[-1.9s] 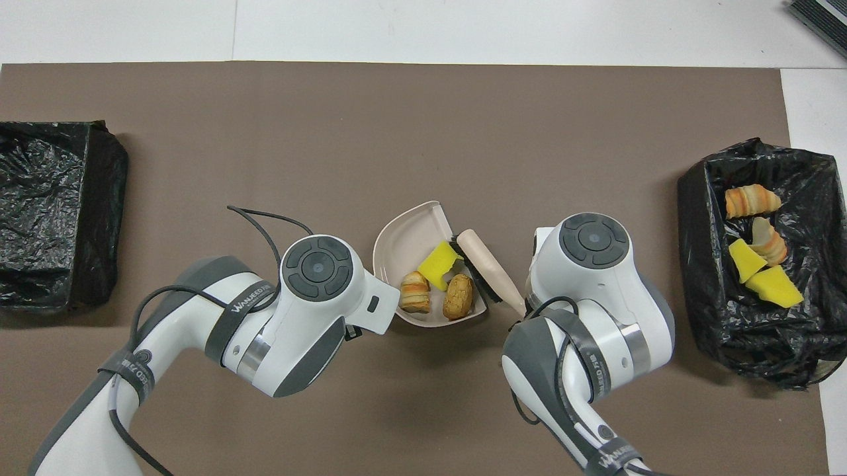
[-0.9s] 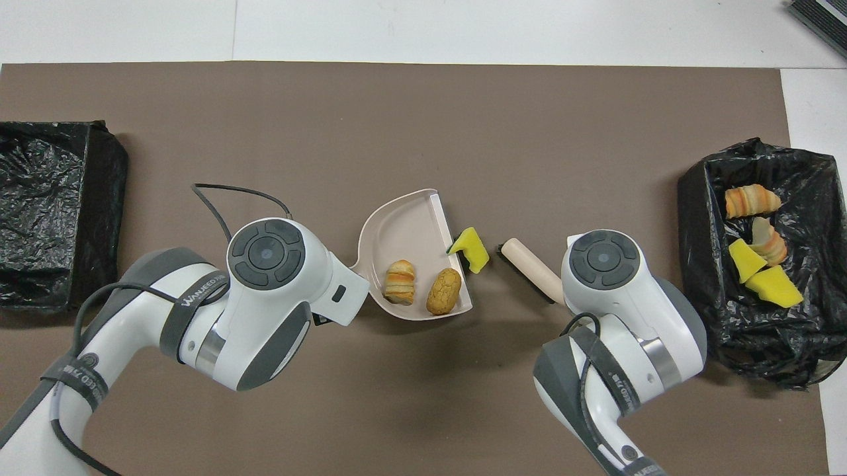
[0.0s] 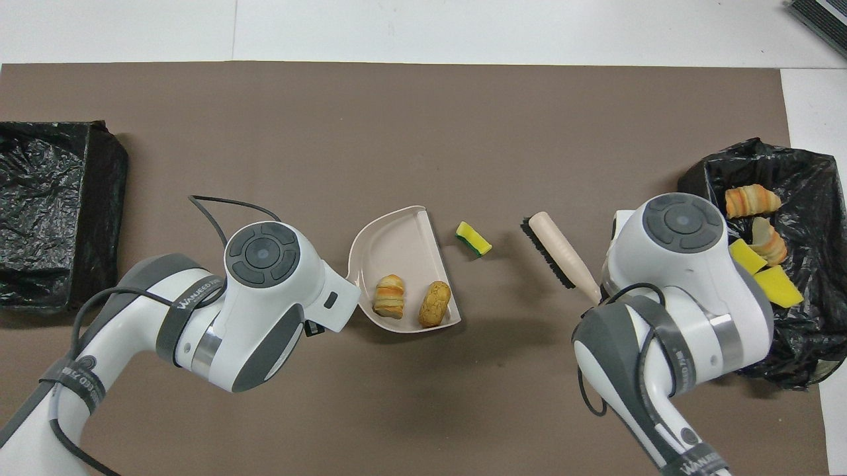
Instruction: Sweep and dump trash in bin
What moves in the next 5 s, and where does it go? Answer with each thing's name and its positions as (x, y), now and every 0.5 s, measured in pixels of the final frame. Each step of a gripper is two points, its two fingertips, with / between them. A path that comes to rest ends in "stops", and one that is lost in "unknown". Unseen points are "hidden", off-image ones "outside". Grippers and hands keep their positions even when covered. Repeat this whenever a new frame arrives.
beige dustpan: (386, 274) (389, 259) (389, 249) (391, 259) (384, 261) (354, 246) (268, 226) (145, 214) (15, 218) (3, 209) hidden
beige hand brush: (576, 270) (598, 248) (530, 261) (485, 277) (479, 281) (523, 280) (494, 297) (466, 336) (448, 392) (436, 405) (437, 407)
yellow sponge piece: (472, 239) (472, 239) (472, 239) (441, 242) (408, 245) (380, 229) (300, 209) (186, 197) (25, 203) hidden (5, 213)
striped croissant piece: (389, 296) (392, 282) (392, 271) (392, 280) (386, 283) (358, 269) (274, 251) (159, 240) (2, 250) hidden (4, 255)
brown oval bread roll: (434, 303) (437, 289) (437, 278) (436, 288) (424, 290) (397, 275) (312, 262) (195, 255) (37, 263) hidden (28, 280)
robot's left gripper: (315, 305)/(311, 289) (318, 292)/(314, 276) (317, 281)/(313, 264) (321, 287)/(317, 270) (313, 285)/(310, 269) (294, 276)/(291, 260) (220, 249)/(218, 231) (58, 232)/(57, 211) outside outside outside
robot's right gripper: (615, 306)/(604, 315) (636, 285)/(623, 293) (563, 294)/(552, 301) (508, 316)/(496, 322) (505, 321)/(494, 327) (557, 312)/(545, 318) (541, 322)/(528, 327) (486, 380)/(471, 383) (462, 441)/(447, 443) (452, 448)/(437, 451) (466, 426)/(424, 431)

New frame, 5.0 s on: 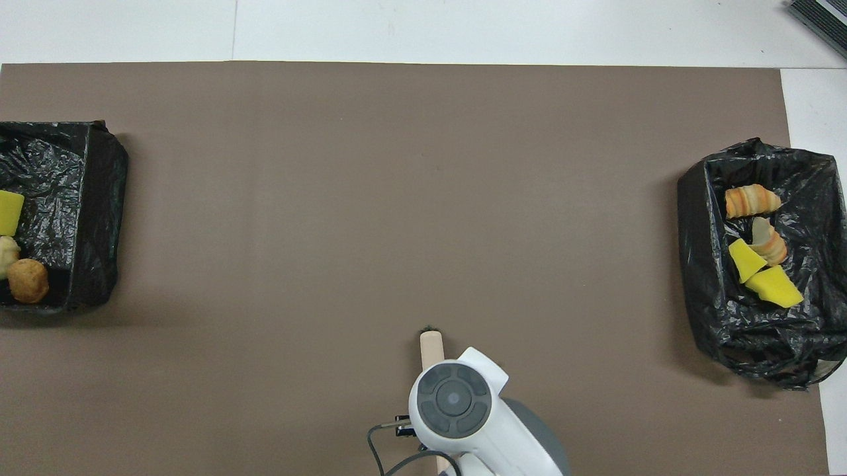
beige dustpan: hidden hidden (30, 200) (172, 229) (334, 238) (399, 220) (413, 200) (416, 212) stops
robot's left gripper: outside outside outside (66, 233)/(67, 212) (269, 290)/(260, 274) (368, 286)/(352, 278) (422, 262)/(405, 262) (428, 267)/(404, 267) (392, 234)/(339, 232) (275, 240)/(219, 230) (185, 254)/(117, 235)
robot's right gripper: (468, 423)/(424, 428) (541, 326)/(485, 336) (646, 265)/(590, 275) (744, 248)/(687, 249) (799, 244)/(731, 239) (829, 245)/(756, 235) (819, 235)/(746, 225) (804, 234)/(732, 226) stops

